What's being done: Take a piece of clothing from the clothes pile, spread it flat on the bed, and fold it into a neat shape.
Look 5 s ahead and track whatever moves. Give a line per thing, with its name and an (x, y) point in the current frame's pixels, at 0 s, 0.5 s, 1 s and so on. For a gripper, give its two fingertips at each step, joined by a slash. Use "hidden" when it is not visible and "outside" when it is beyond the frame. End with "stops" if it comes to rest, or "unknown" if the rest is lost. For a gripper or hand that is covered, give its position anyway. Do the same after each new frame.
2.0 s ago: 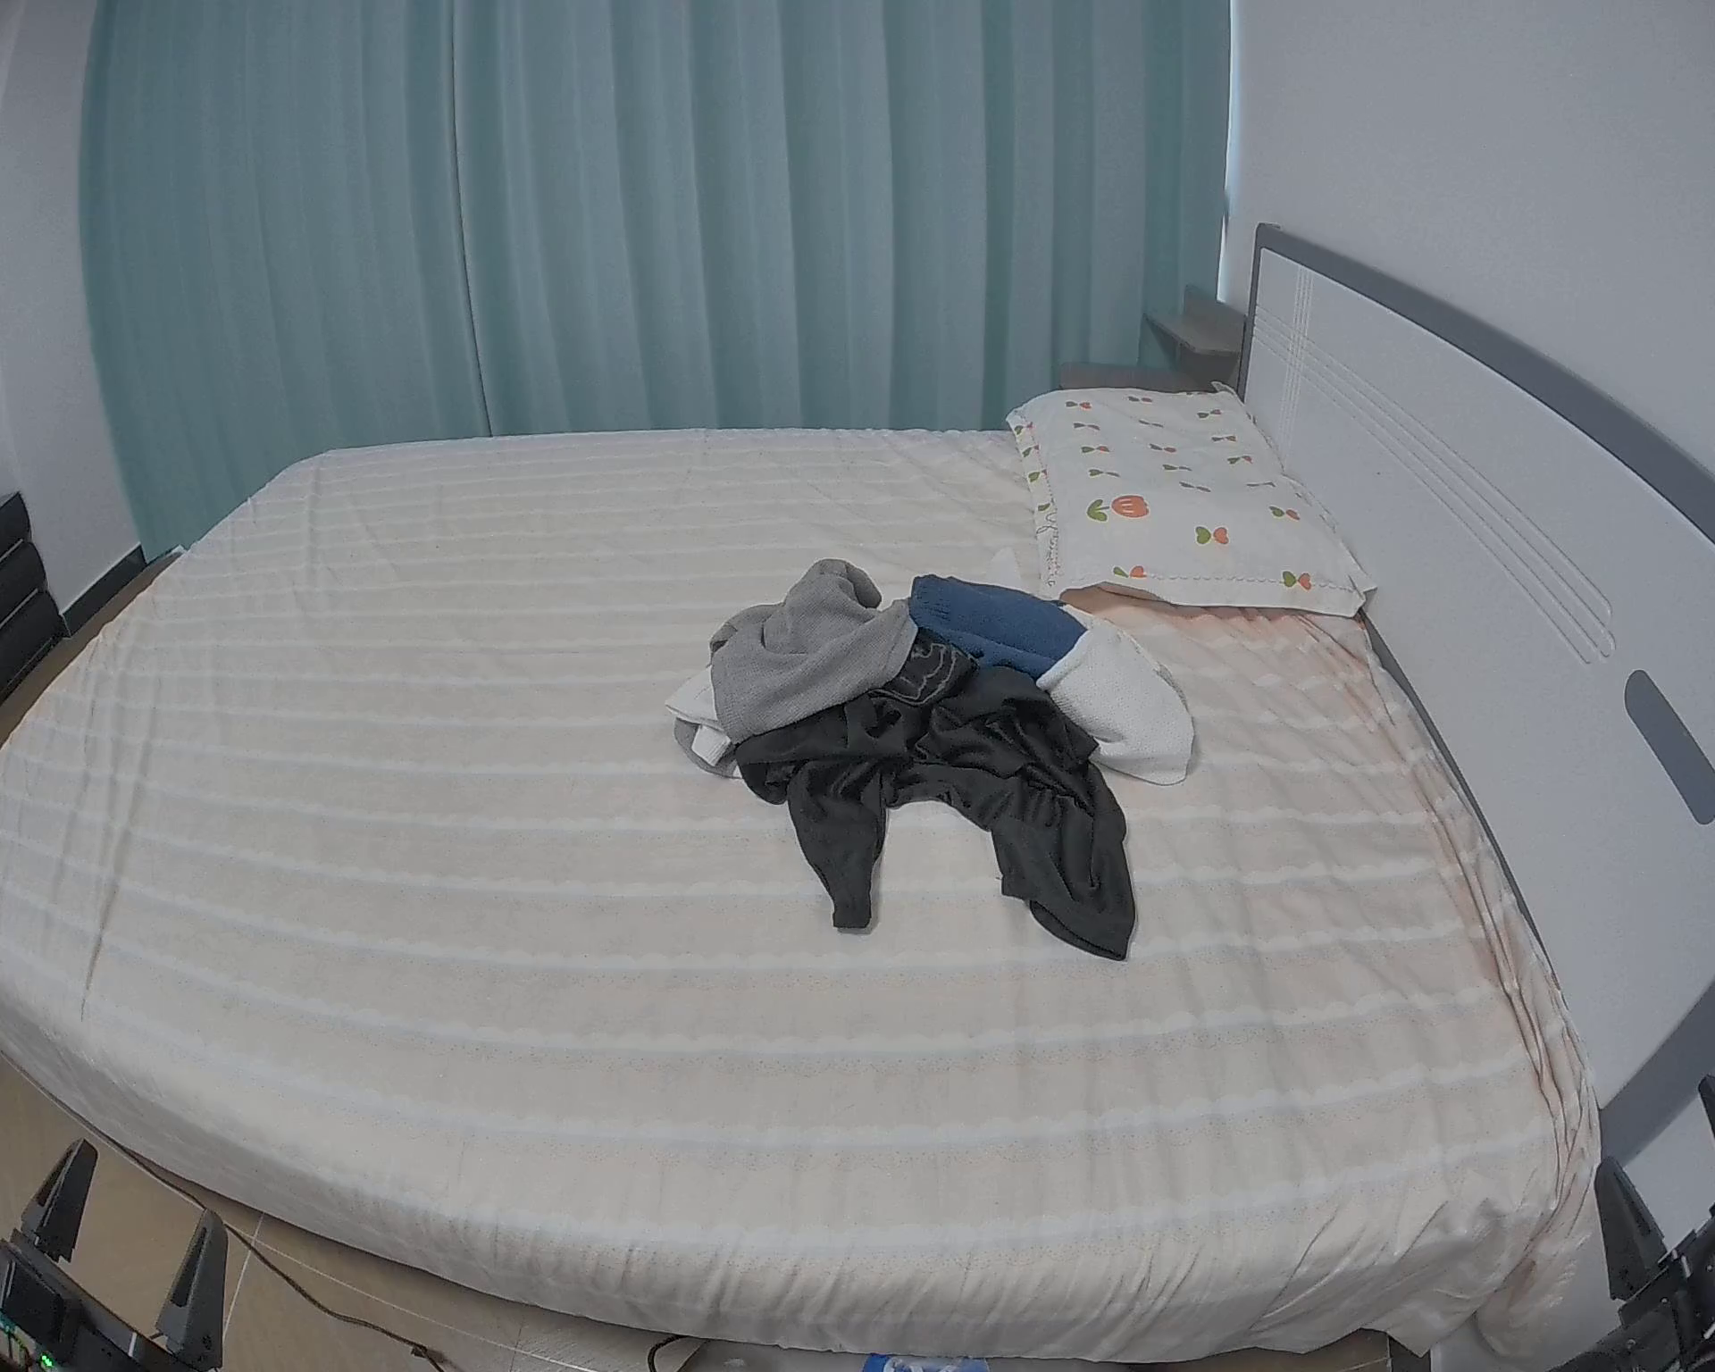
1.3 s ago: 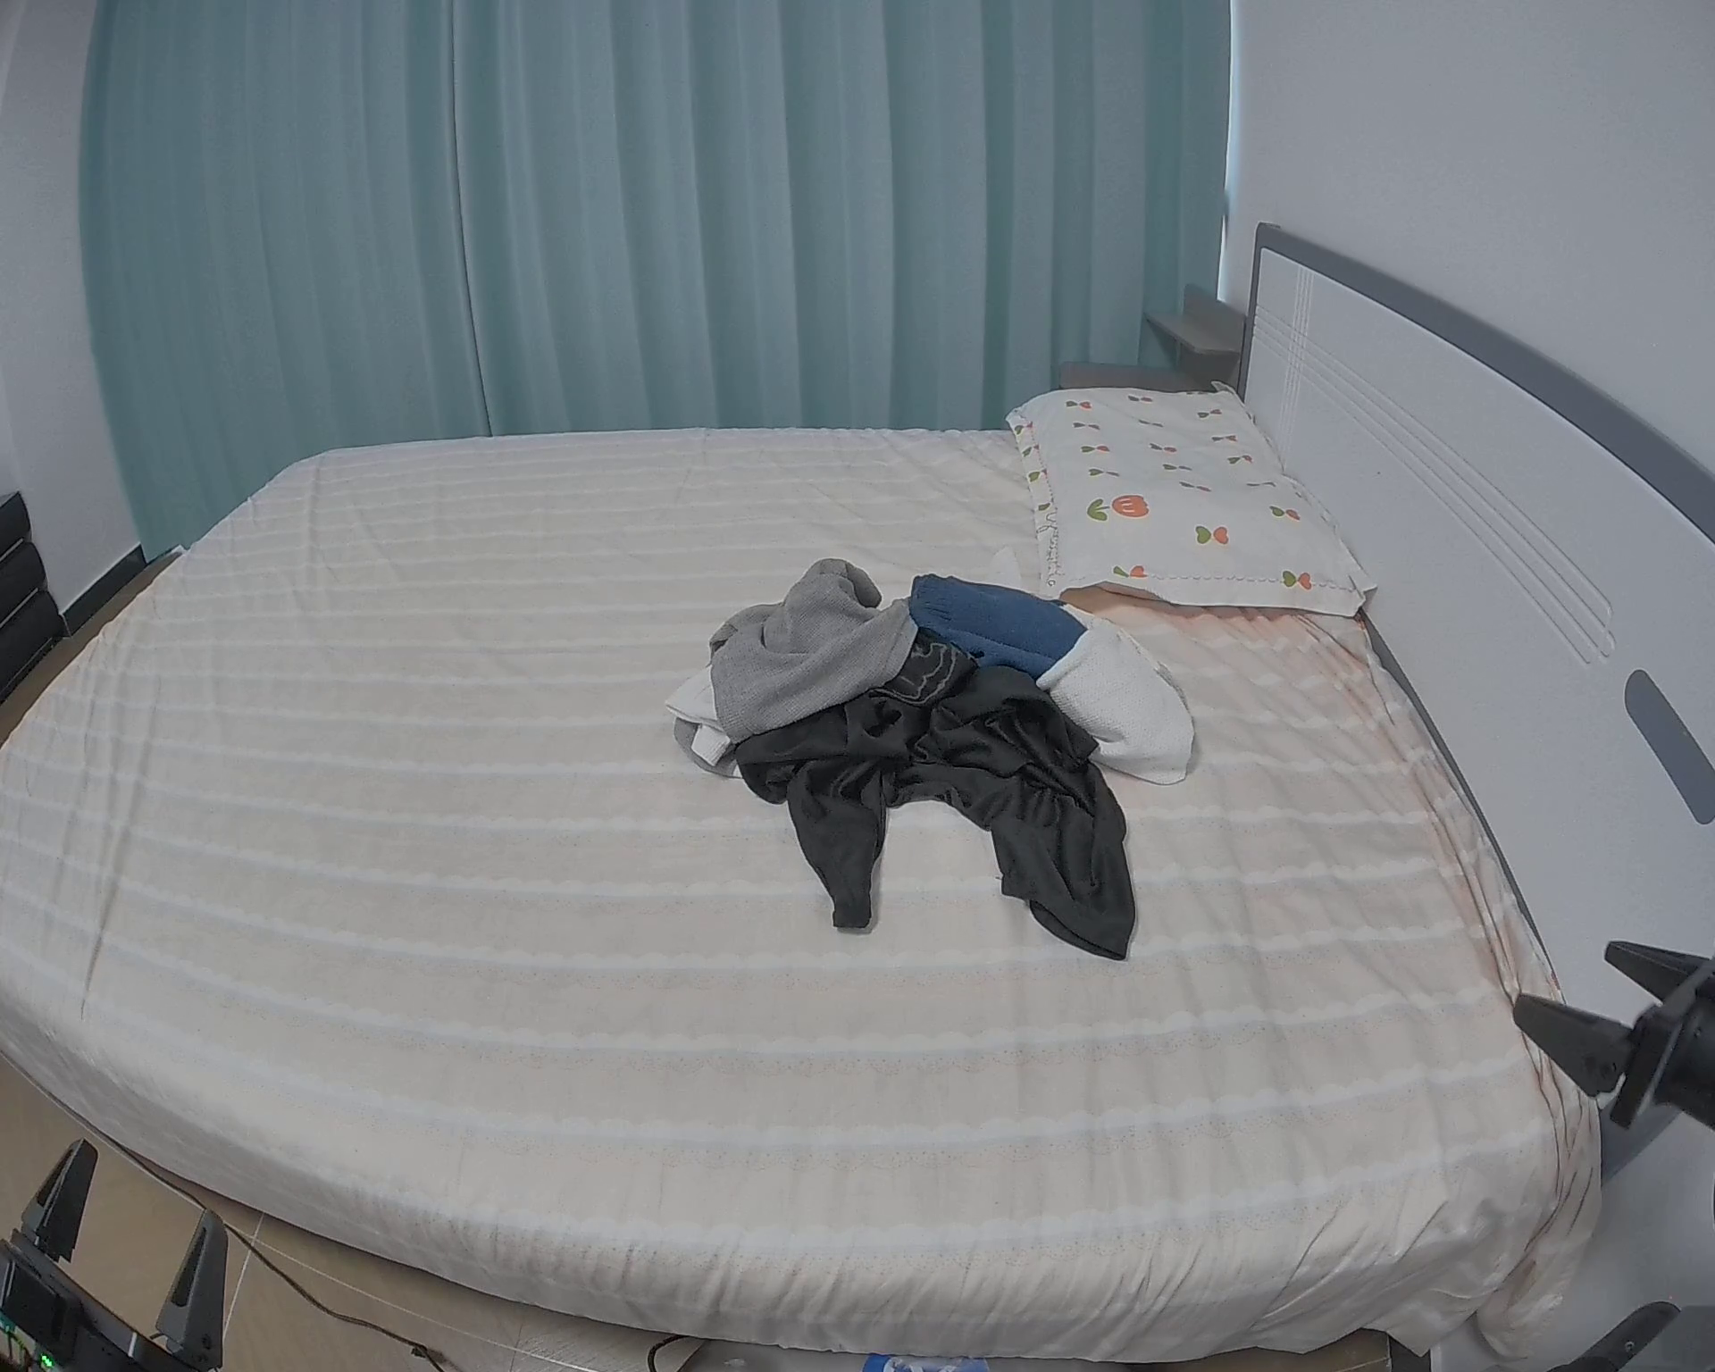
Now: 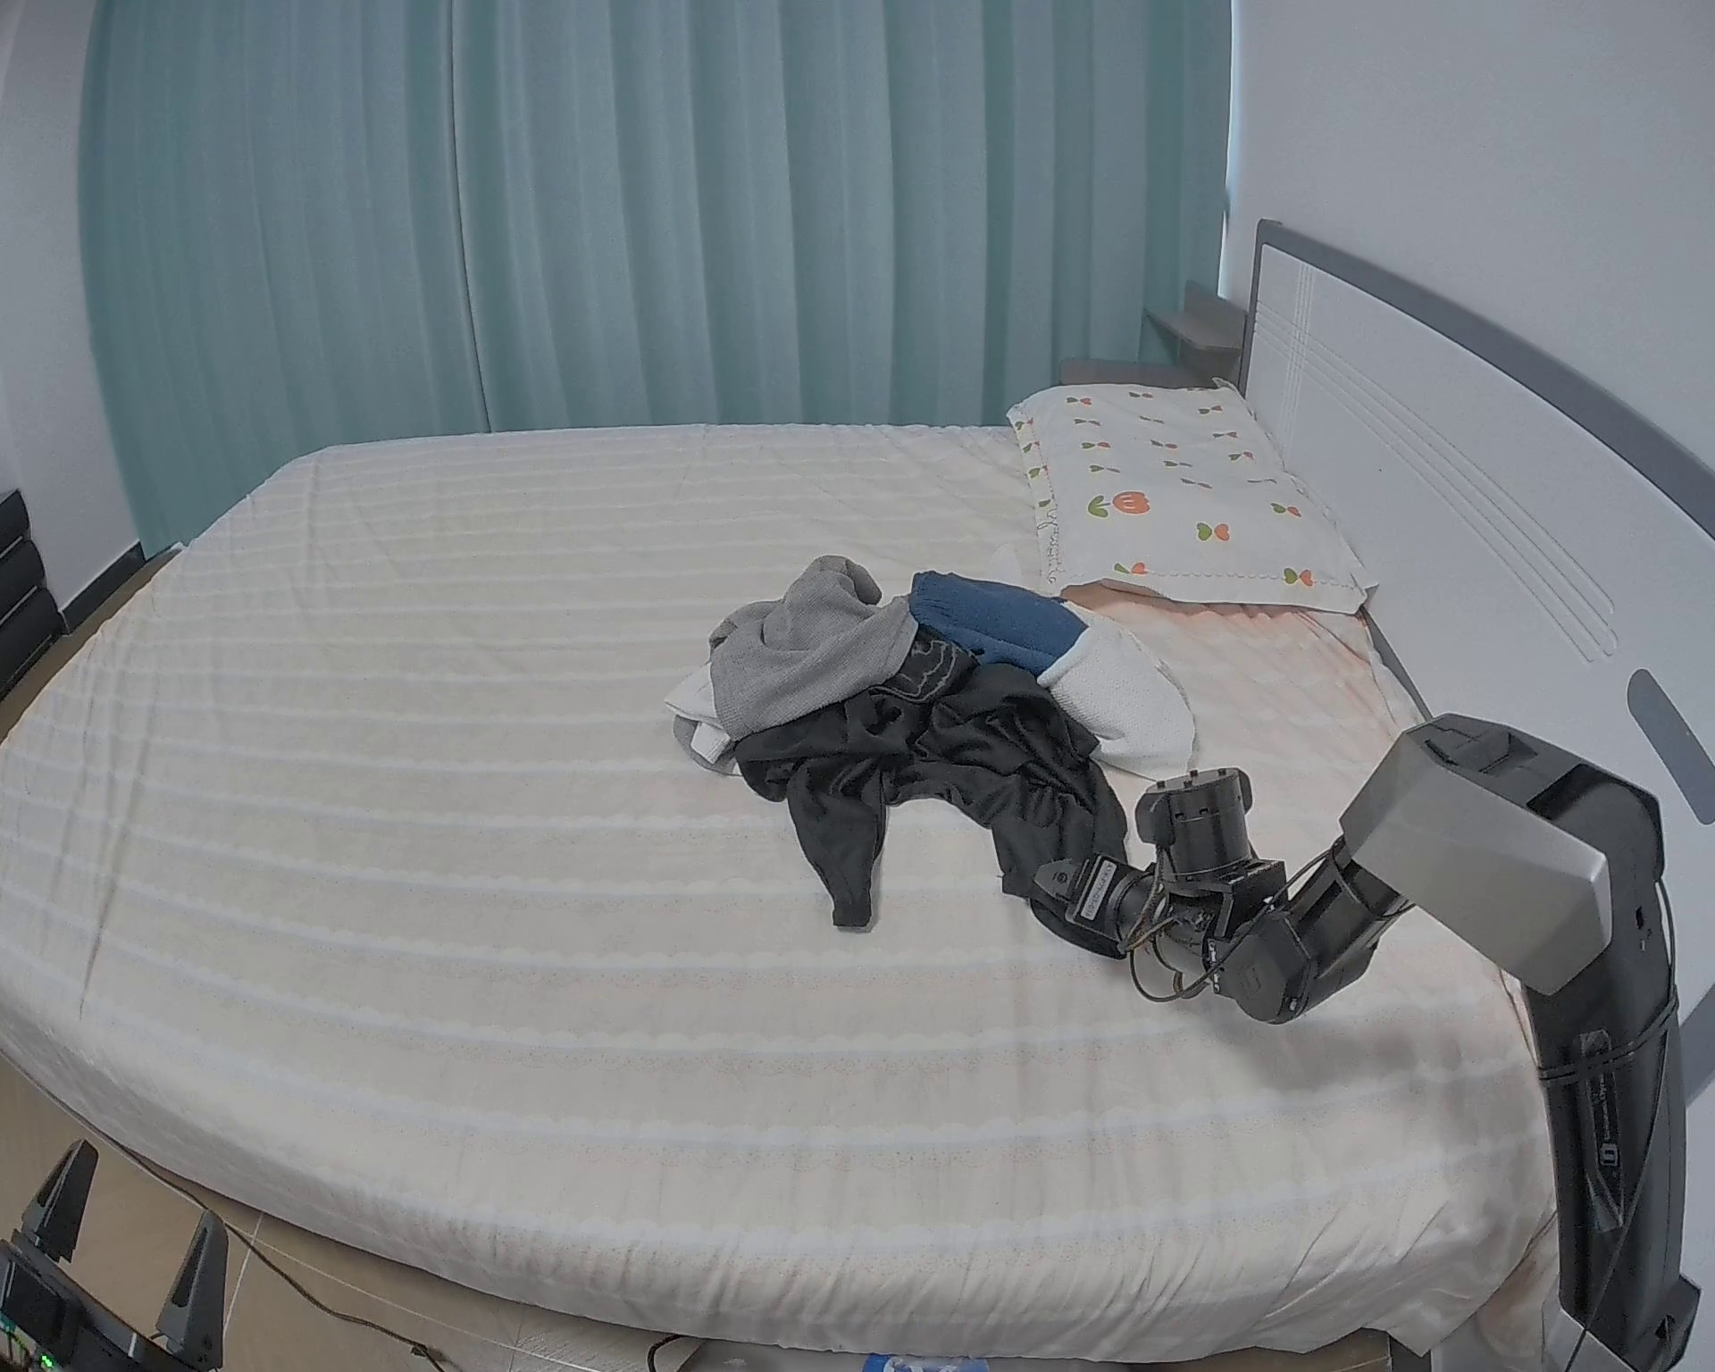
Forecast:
black T-shirt: (965, 772) (962, 772) (965, 772) (967, 797) (1000, 858) (1009, 869) (1013, 876) (1013, 863) (1013, 861) (1031, 856) (1063, 831)
robot's left gripper: (90, 1145)/(211, 1214) (90, 1145)/(211, 1214) (90, 1144)/(210, 1213) (89, 1144)/(210, 1213) (87, 1138)/(215, 1218) (17, 988)/(123, 1068) (289, 962)/(421, 1051) (573, 976)/(723, 1039) (735, 921)/(880, 954) (792, 869)/(928, 870) (763, 866)/(883, 849)
robot's right gripper: (1053, 860)/(1147, 903) (1026, 870)/(1119, 911) (1074, 892)/(1080, 895) (1115, 909)/(1121, 913) (1198, 975)/(1202, 978) (1222, 961)/(1226, 964) (1196, 960)/(1201, 961) (1160, 857)/(1166, 859) (1162, 829)/(1167, 830) (1145, 792)/(1151, 793) (1242, 572)/(1244, 577)

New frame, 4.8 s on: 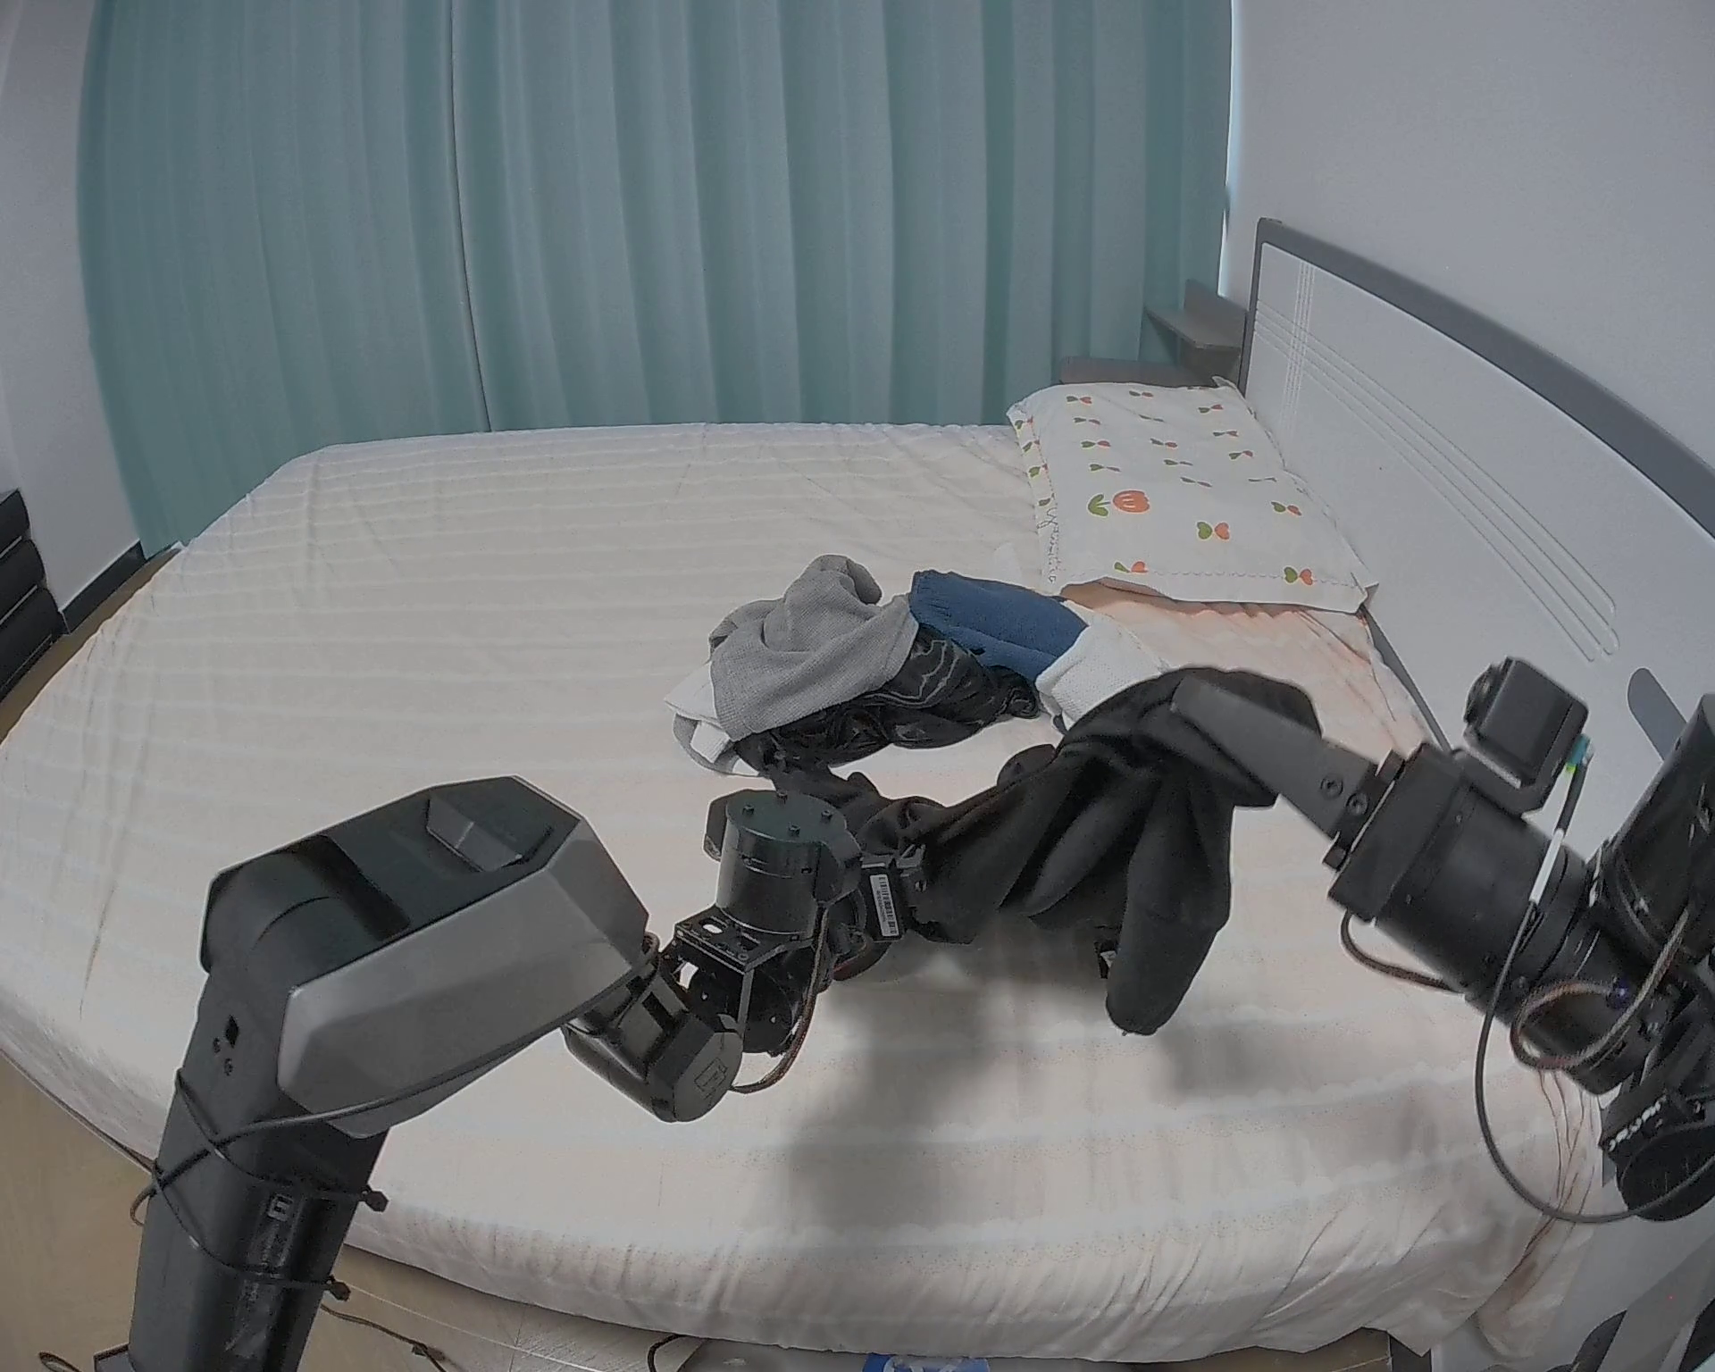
black T-shirt: (1058, 841) (1070, 816) (1073, 821) (1050, 863) (1012, 911) (982, 964) (975, 959) (974, 953) (988, 953) (996, 960) (994, 971)
robot's left gripper: (788, 857)/(914, 843) (745, 856)/(859, 837) (797, 864)/(803, 863) (736, 799)/(744, 796) (584, 911)/(591, 909) (585, 968)/(592, 965) (587, 1008)/(594, 1005) (592, 1007)/(598, 1003) (598, 998)/(604, 993) (592, 988)/(598, 984) (584, 979)/(590, 975)
robot's right gripper: (1200, 674)/(1204, 677) (1238, 556)/(1240, 561) (1224, 593)/(1227, 598) (1229, 616)/(1233, 621) (1260, 697)/(1263, 702) (1242, 800)/(1246, 804) (1240, 827)/(1245, 831) (1238, 827)/(1242, 831) (1242, 814)/(1247, 819) (1247, 791)/(1253, 796) (1246, 768)/(1252, 772)

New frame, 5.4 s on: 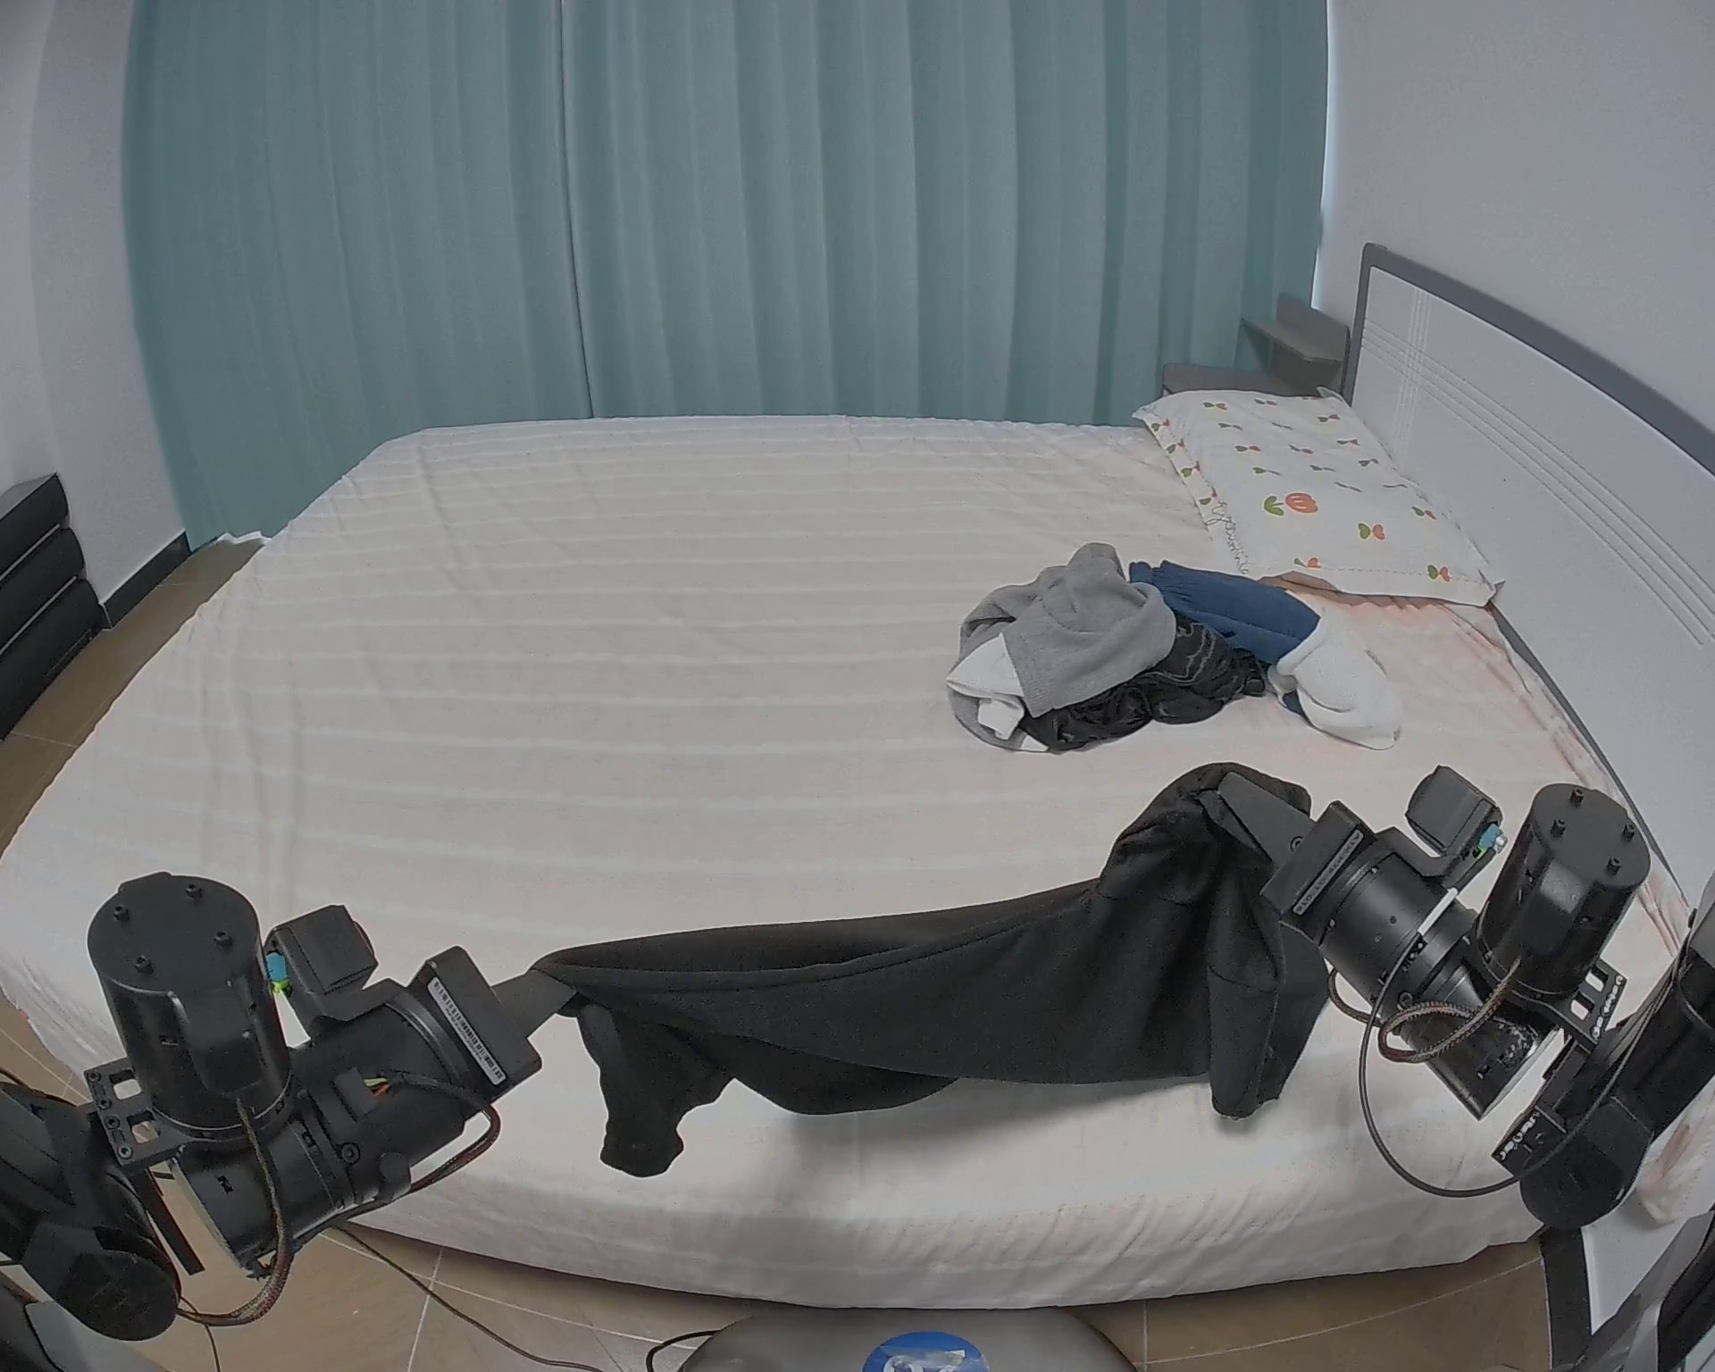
black T-shirt: (991, 983) (998, 996) (1005, 1010) (1008, 1021) (1001, 1014) (996, 983) (1013, 864) (1036, 728) (989, 739) (977, 863) (958, 950)
robot's left gripper: (578, 972)/(584, 967) (575, 969)/(581, 965) (575, 973)/(581, 968) (577, 975)/(583, 970) (578, 978)/(583, 973) (553, 977)/(559, 973) (435, 728)/(439, 720) (488, 594)/(493, 585) (598, 586)/(603, 578) (676, 675)/(681, 669) (707, 726)/(730, 701)
robot's right gripper: (1239, 771)/(1245, 775) (1238, 769)/(1243, 774) (1237, 770)/(1242, 775) (1236, 775)/(1242, 779) (1236, 810)/(1241, 814) (1307, 779)/(1312, 781) (1503, 401)/(1503, 409) (1444, 161)/(1449, 171) (1324, 264)/(1330, 271) (1254, 424)/(1260, 429) (1209, 586)/(1216, 592)

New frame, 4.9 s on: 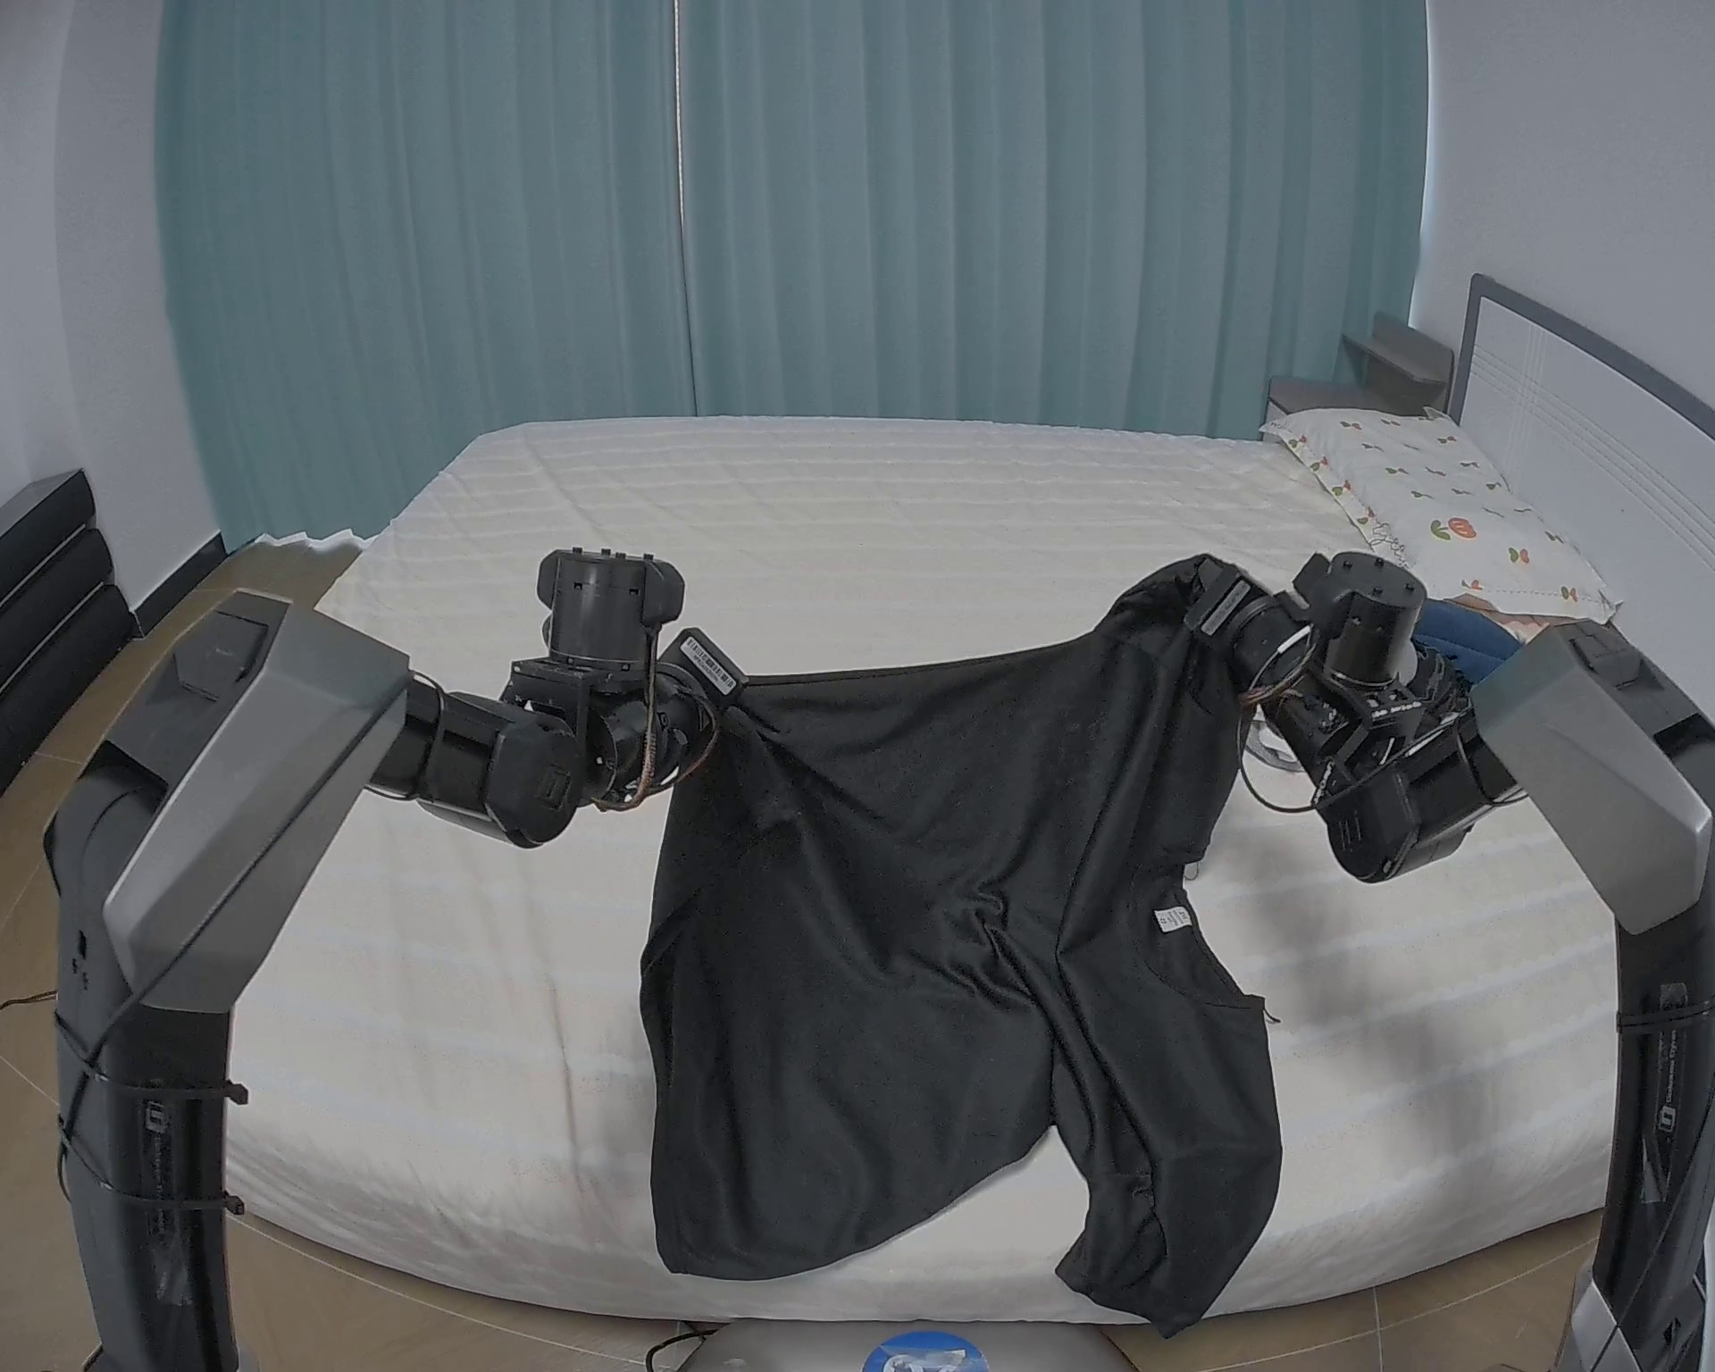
black T-shirt: (959, 941) (958, 988) (959, 1008) (959, 1009) (959, 1010) (959, 1010) (972, 1010) (1010, 1002) (1029, 997) stops
robot's left gripper: (708, 701)/(715, 693) (649, 841)/(728, 760) (611, 861)/(689, 781) (594, 942)/(675, 853) (583, 1039)/(651, 932) (587, 1078)/(650, 970) (584, 1099)/(648, 994) (582, 1110)/(651, 1009) (612, 1141)/(706, 1067) (629, 1153)/(739, 1100) (671, 1127)/(683, 1121)
robot's right gripper: (1217, 560)/(1223, 564) (1147, 676)/(1227, 723) (1180, 734)/(1259, 778) (1226, 856)/(1299, 905) (1246, 960)/(1312, 1012) (1207, 1013)/(1272, 1053) (1294, 1044)/(1298, 1046) (1420, 1009)/(1423, 1012) (1443, 985)/(1451, 992) (1397, 965)/(1449, 1023) (1384, 964)/(1436, 1023)

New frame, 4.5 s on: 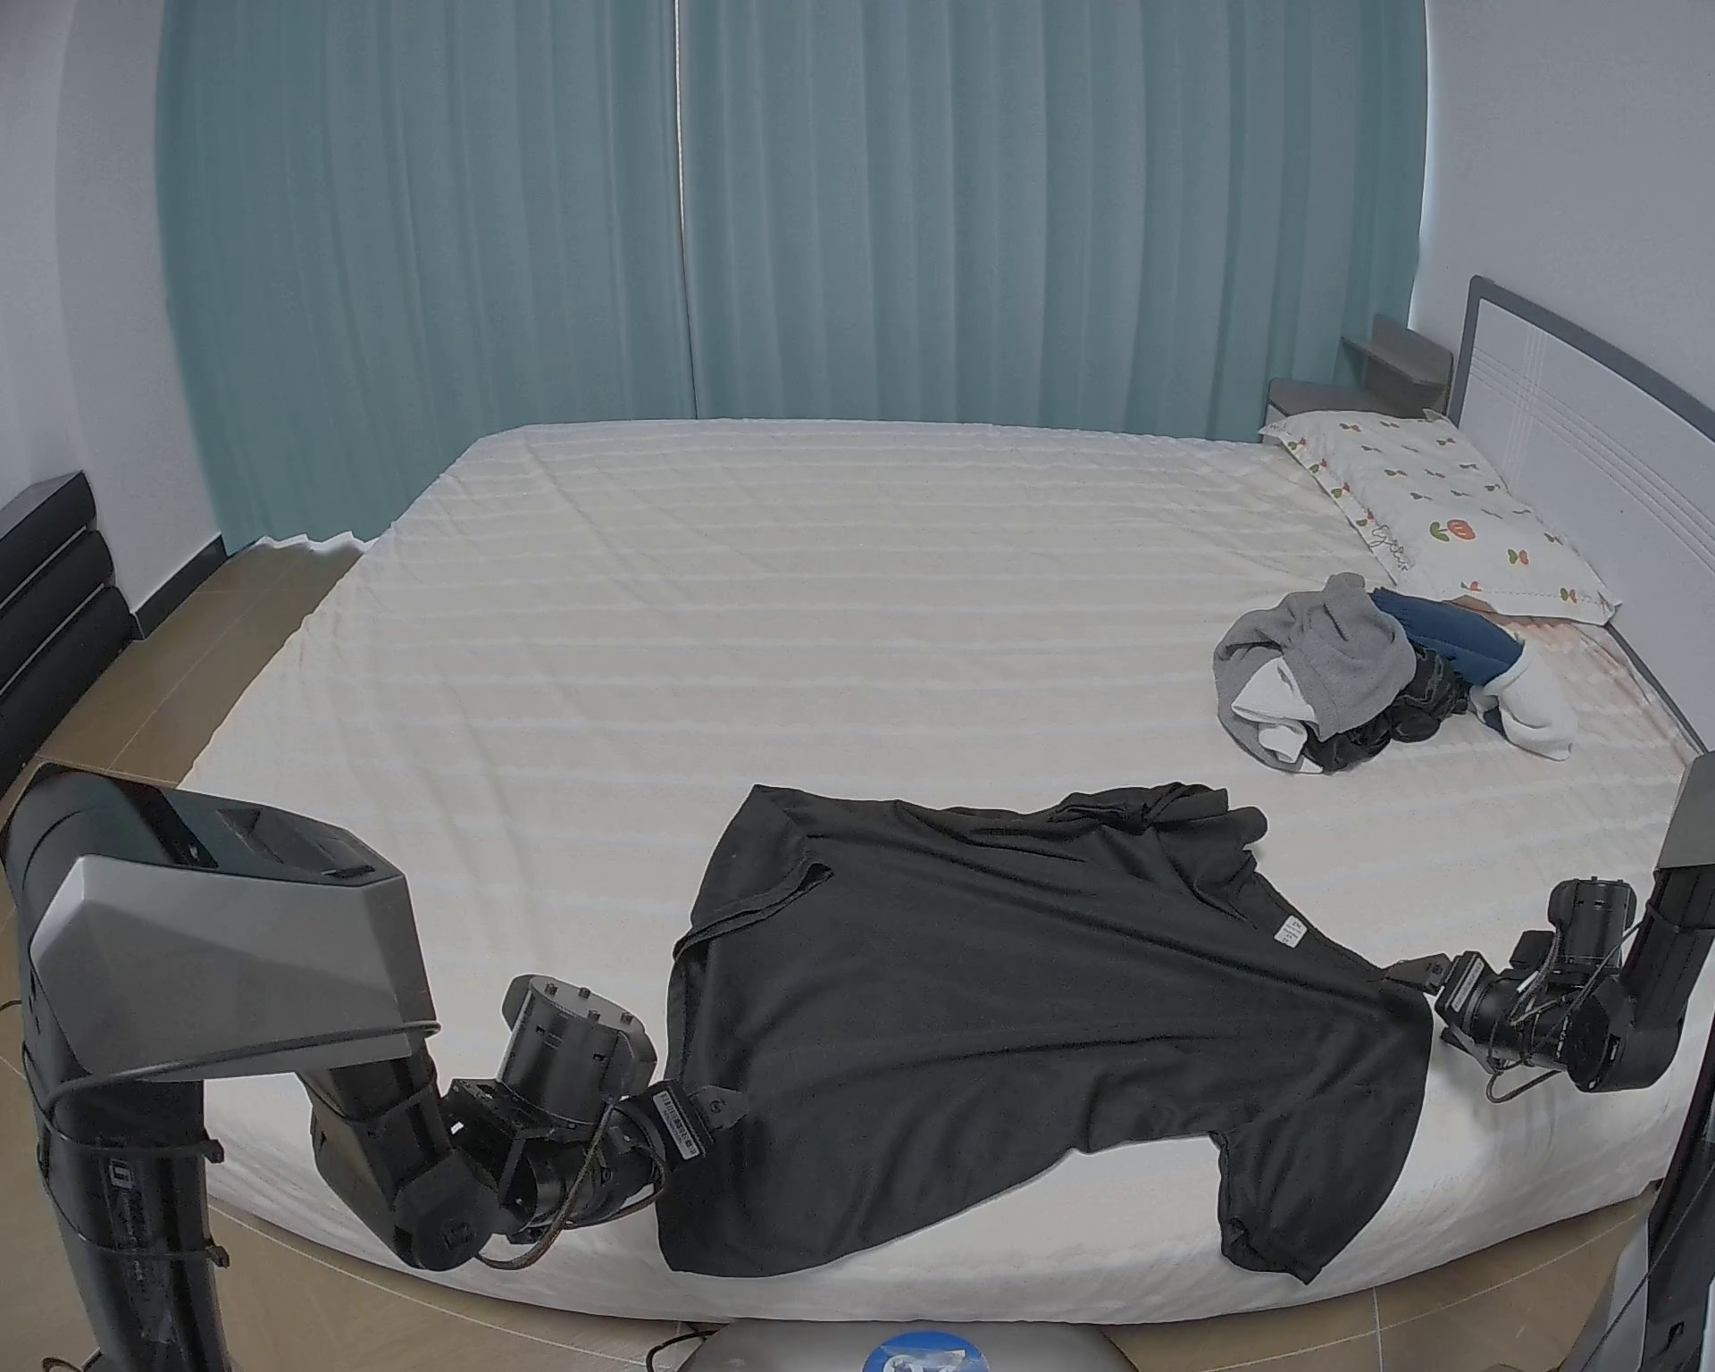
black T-shirt: (1029, 997) (1024, 997) (1018, 997) (1008, 999) (998, 1001) (997, 982) (1002, 950) (1005, 929) stops
robot's left gripper: (629, 1153)/(739, 1100) (671, 1127)/(683, 1121) (612, 1070)/(617, 1066) (545, 1016)/(550, 1012) (540, 1080)/(595, 1036) (538, 1118)/(614, 1037) (533, 1131)/(617, 1058) (598, 1104)/(692, 1037) (625, 1099)/(705, 1048) (626, 1086)/(632, 1082) (603, 1083)/(608, 1079)
robot's right gripper: (1397, 965)/(1449, 1023) (1384, 964)/(1436, 1023) (1385, 962)/(1436, 1023) (1381, 968)/(1431, 1028) (1356, 988)/(1409, 1045) (1349, 1022)/(1409, 1069) (1345, 1027)/(1406, 1072) (1318, 1029)/(1379, 1076) (1301, 1035)/(1365, 1079) (1279, 1025)/(1345, 1067) (1309, 1048)/(1313, 1050)

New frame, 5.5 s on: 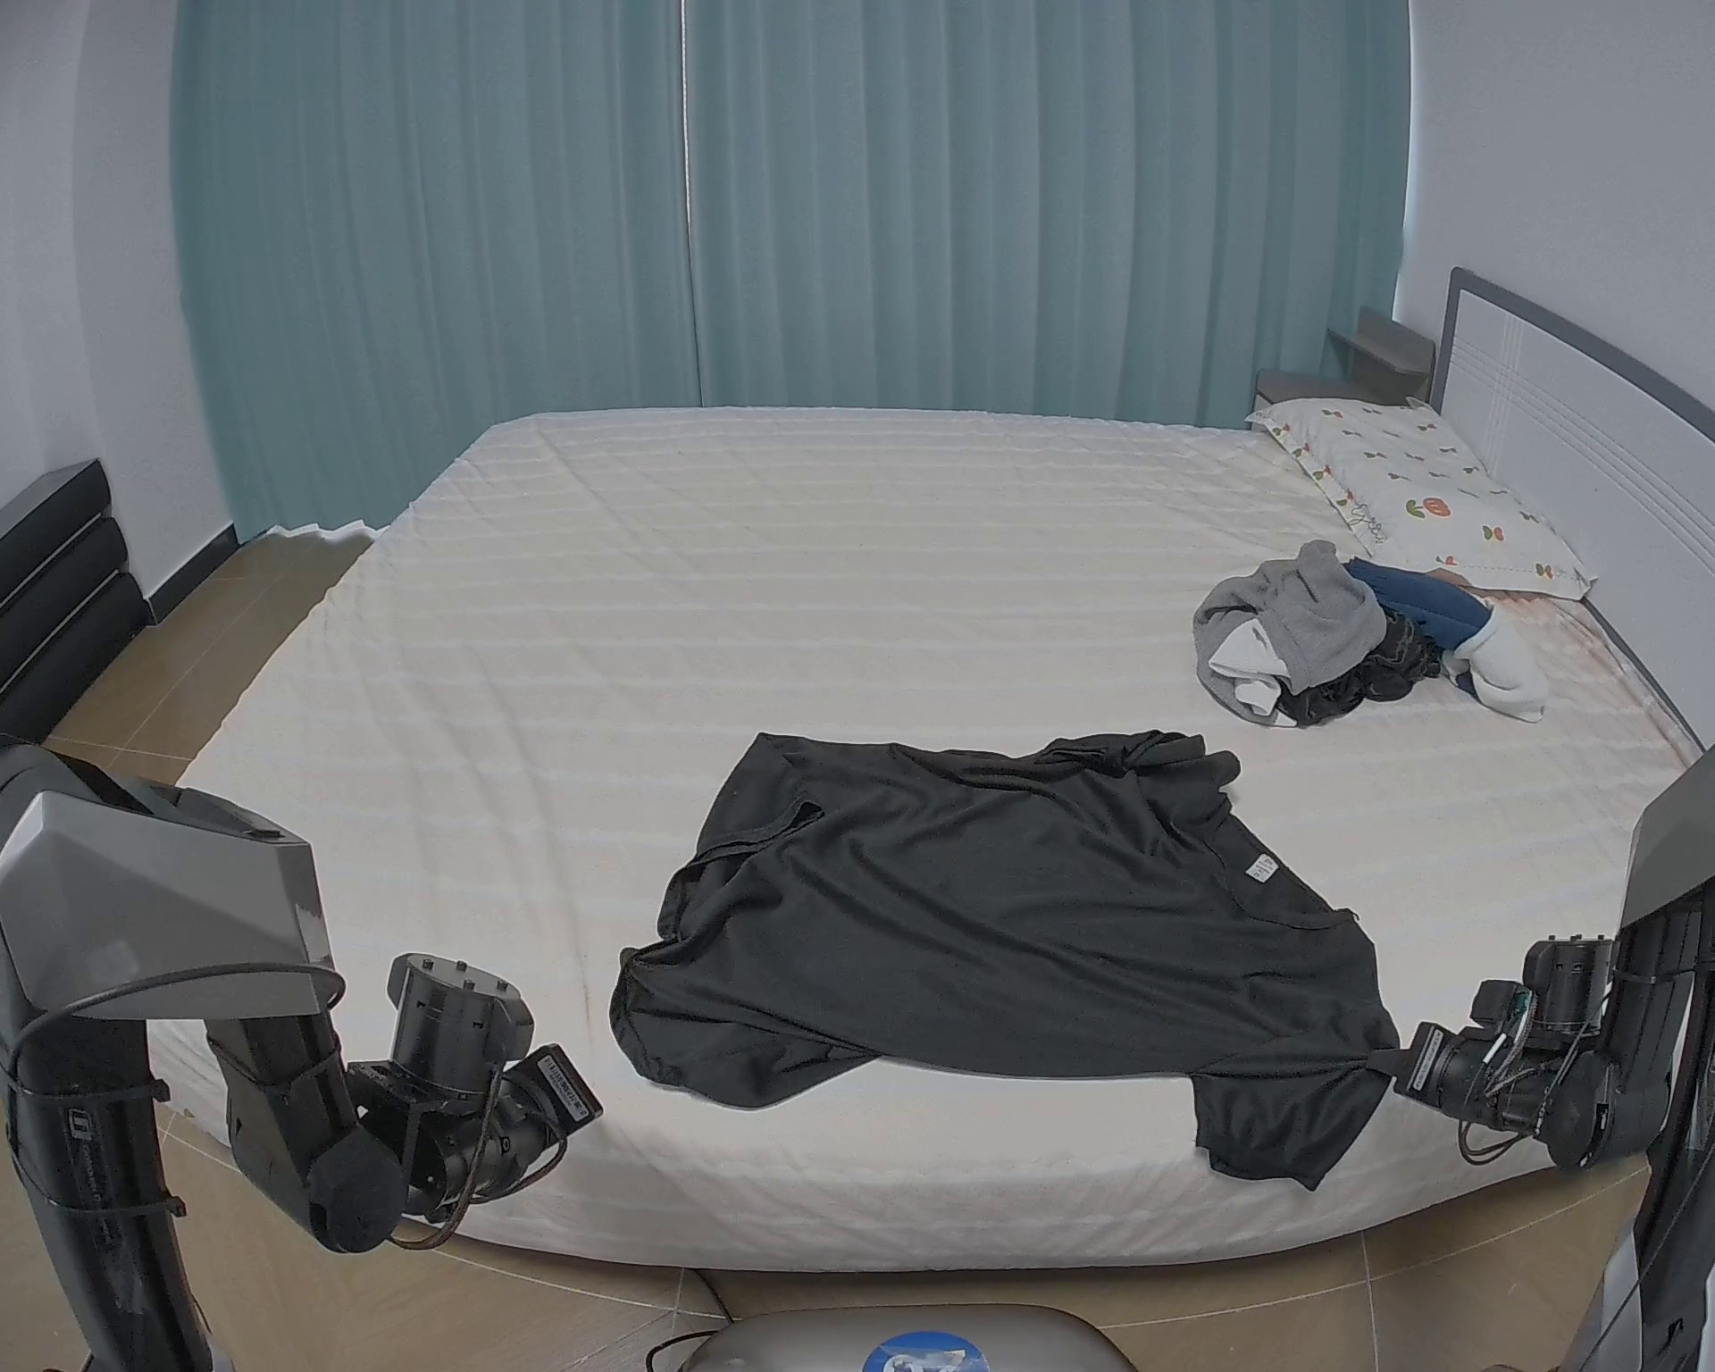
black T-shirt: (1016, 933) (1016, 934) (1016, 935) (1016, 935) (1016, 935) (1014, 937) (1007, 941) (996, 946) (985, 950) (983, 956) (983, 965)
robot's left gripper: (567, 1095)/(573, 1091) (599, 1072)/(604, 1068) (664, 1052)/(669, 1049) (684, 1063)/(691, 1059) (631, 1080)/(732, 1021) (679, 1070)/(684, 1067) (602, 1094)/(609, 1093) (551, 1116)/(558, 1116) (568, 1118)/(575, 1117) (565, 1132)/(572, 1132) (579, 1157)/(586, 1156)
robot's right gripper: (1376, 1049)/(1380, 1051) (1381, 1047)/(1384, 1049) (1346, 1038)/(1388, 1066) (1337, 1030)/(1391, 1070) (1334, 1033)/(1389, 1072) (1330, 1034)/(1384, 1074) (1346, 1024)/(1397, 1067) (1339, 1037)/(1391, 1078) (1286, 1038)/(1345, 1074) (1342, 1082)/(1345, 1084) (1376, 1059)/(1382, 1062)

